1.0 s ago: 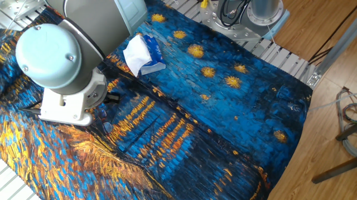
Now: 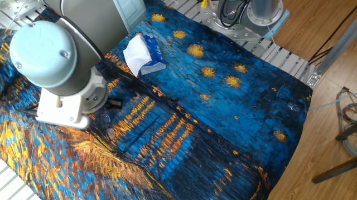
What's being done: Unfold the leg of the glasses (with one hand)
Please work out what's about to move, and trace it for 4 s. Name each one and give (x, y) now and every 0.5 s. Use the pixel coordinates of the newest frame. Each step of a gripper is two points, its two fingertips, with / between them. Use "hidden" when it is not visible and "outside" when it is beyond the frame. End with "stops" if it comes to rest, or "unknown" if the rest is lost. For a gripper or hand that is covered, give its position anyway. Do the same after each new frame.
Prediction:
gripper: (104, 106)/(99, 105) (107, 111)/(99, 110) (111, 114)/(99, 112) (113, 113)/(100, 111) (108, 109)/(100, 107) (90, 101)/(90, 101) (78, 107)/(78, 107) (73, 109)/(73, 109) (77, 111)/(77, 111)

